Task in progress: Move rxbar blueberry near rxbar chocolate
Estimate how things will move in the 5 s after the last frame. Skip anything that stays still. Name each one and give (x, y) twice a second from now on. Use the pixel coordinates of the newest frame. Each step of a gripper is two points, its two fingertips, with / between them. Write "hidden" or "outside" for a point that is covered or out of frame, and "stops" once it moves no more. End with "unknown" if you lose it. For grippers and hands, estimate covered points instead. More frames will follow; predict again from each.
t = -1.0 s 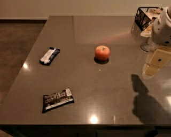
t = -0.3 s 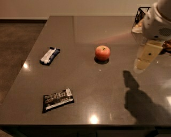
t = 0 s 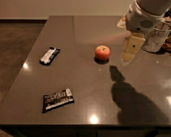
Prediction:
robot gripper: (125, 64)/(118, 25) (104, 58)/(94, 23) (83, 56)/(69, 26) (72, 58)/(56, 32) (63, 62)/(46, 39) (59, 64)/(41, 44) (56, 64)/(38, 45) (55, 63)/(42, 49) (54, 62)/(45, 53) (53, 59)/(48, 54) (54, 58)/(49, 53)

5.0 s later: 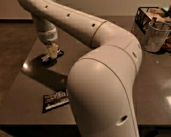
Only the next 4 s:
blue and white snack bar: (52, 56) (62, 54) (72, 54) (81, 62) (90, 71) (89, 80) (86, 88) (85, 97) (85, 102)
robot gripper: (54, 58)/(49, 53) (63, 57)/(59, 51) (73, 56)/(70, 51) (83, 65)/(79, 59) (92, 74)/(88, 67) (92, 83)/(87, 76) (89, 91)/(84, 83) (90, 101)/(81, 85) (97, 106)/(76, 73)

